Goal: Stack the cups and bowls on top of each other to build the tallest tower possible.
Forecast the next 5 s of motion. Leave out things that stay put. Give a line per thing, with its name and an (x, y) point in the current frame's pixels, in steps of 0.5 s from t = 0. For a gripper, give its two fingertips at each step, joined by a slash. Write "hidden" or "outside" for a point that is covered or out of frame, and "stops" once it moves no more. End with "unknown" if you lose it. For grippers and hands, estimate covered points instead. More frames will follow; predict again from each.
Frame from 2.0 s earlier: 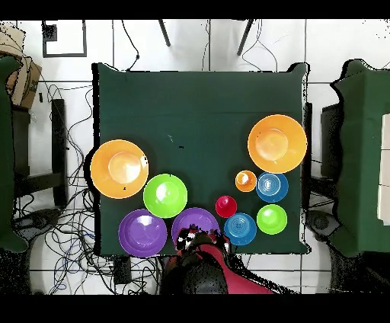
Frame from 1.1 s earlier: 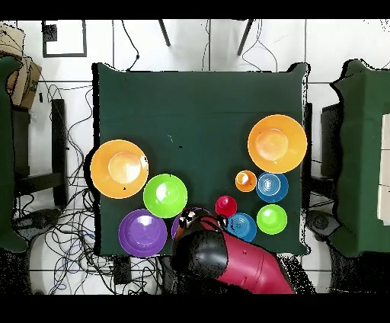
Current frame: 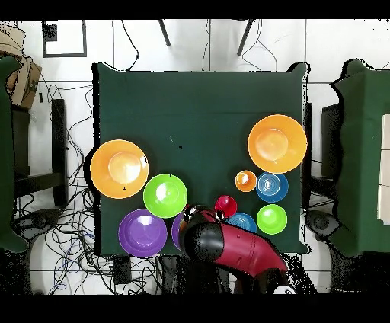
gripper: (200, 207)/(212, 209) (200, 205)/(213, 207) (200, 203)/(212, 204) (199, 201)/(212, 202) (199, 201)/(211, 202) (200, 200)/(212, 201) (207, 195)/(220, 197) (212, 197)/(224, 199) (206, 202)/(218, 203) stops

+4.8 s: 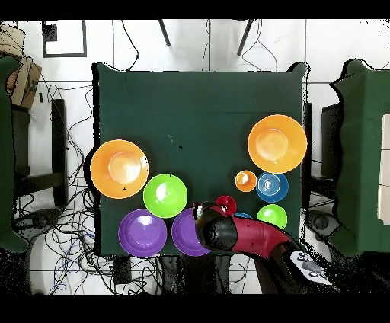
red cup: (226, 207) (226, 207) (226, 207) (226, 207) (226, 207) (226, 207) (226, 207) (229, 208) (231, 207) (235, 204) (240, 196)
gripper: (203, 203)/(215, 204) (209, 200)/(220, 201) (218, 196)/(230, 197) (221, 196)/(233, 197) (217, 201)/(228, 202) (214, 207)/(225, 207) (213, 209)/(224, 210) (218, 209)/(218, 209) (220, 207)/(220, 207) (225, 202)/(225, 202) (232, 195)/(232, 195)

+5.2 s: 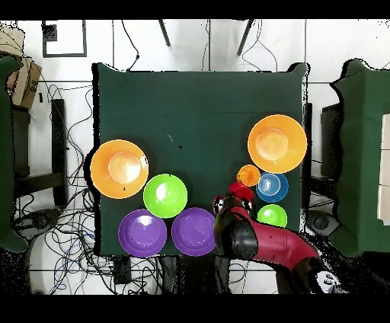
red cup: (242, 193) (239, 188) (242, 188) (249, 188) (248, 184) (246, 179) (253, 177) (263, 175) (263, 167) (263, 165) (266, 160)
gripper: (232, 192)/(232, 192) (229, 187)/(229, 187) (233, 186)/(233, 186) (241, 185)/(241, 185) (238, 181)/(238, 181) (237, 175)/(237, 175) (246, 174)/(246, 174) (256, 170)/(256, 170) (256, 161)/(256, 161) (256, 159)/(256, 159) (257, 157)/(257, 157)

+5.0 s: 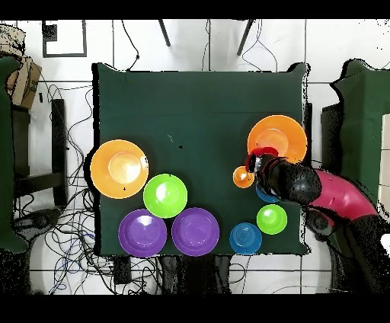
red cup: (266, 160) (268, 157) (261, 154) (238, 150) (232, 152) (252, 159) (271, 172) (270, 171) (264, 171) (265, 171) (269, 168)
small orange cup: (243, 177) (243, 177) (243, 177) (226, 188) (219, 191) stops
large orange bowl: (277, 144) (277, 144) (272, 147) (259, 148) (263, 147) (282, 143) (286, 143) stops
gripper: (257, 157)/(257, 157) (259, 153)/(259, 153) (253, 151)/(253, 151) (229, 147)/(229, 147) (223, 151)/(223, 151) (243, 156)/(243, 156) (264, 167)/(264, 167) (262, 165)/(262, 165) (256, 166)/(256, 166) (256, 167)/(256, 167) (260, 163)/(260, 163)

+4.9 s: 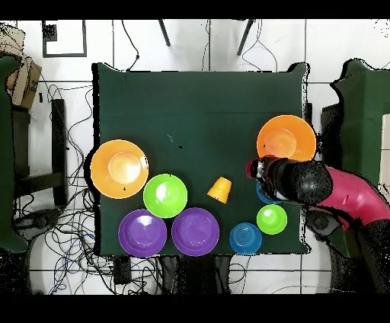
red cup: (268, 169) (276, 164) (285, 161) (287, 153) (289, 152) (286, 153) (279, 154) (278, 152) (278, 152) (277, 150) (273, 147)
gripper: (260, 164)/(260, 164) (265, 160)/(265, 160) (276, 159)/(276, 159) (275, 151)/(275, 151) (277, 147)/(277, 147) (277, 151)/(277, 151) (270, 151)/(270, 151) (266, 151)/(266, 151) (268, 150)/(268, 150) (266, 148)/(266, 148) (263, 147)/(263, 147)

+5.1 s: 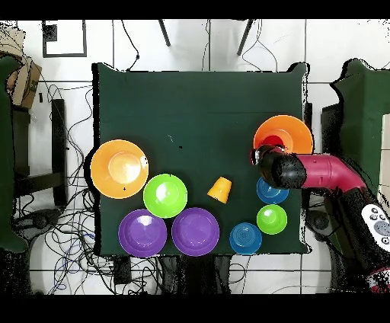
red cup: (272, 147) (271, 147) (271, 147) (267, 147) (266, 147) (266, 147) (266, 149) (266, 150) (265, 150) (261, 150) (257, 149)
large orange bowl: (283, 144) (281, 144) (281, 144) (278, 144) (277, 144) (277, 144) (277, 144) (277, 144) (276, 144) (272, 144) (268, 144)
gripper: (262, 147)/(262, 147) (261, 148)/(261, 148) (261, 147)/(261, 147) (257, 147)/(257, 147) (256, 148)/(256, 148) (256, 148)/(256, 148) (257, 150)/(257, 150) (257, 152)/(257, 152) (256, 151)/(256, 151) (253, 151)/(253, 151) (247, 150)/(247, 150)

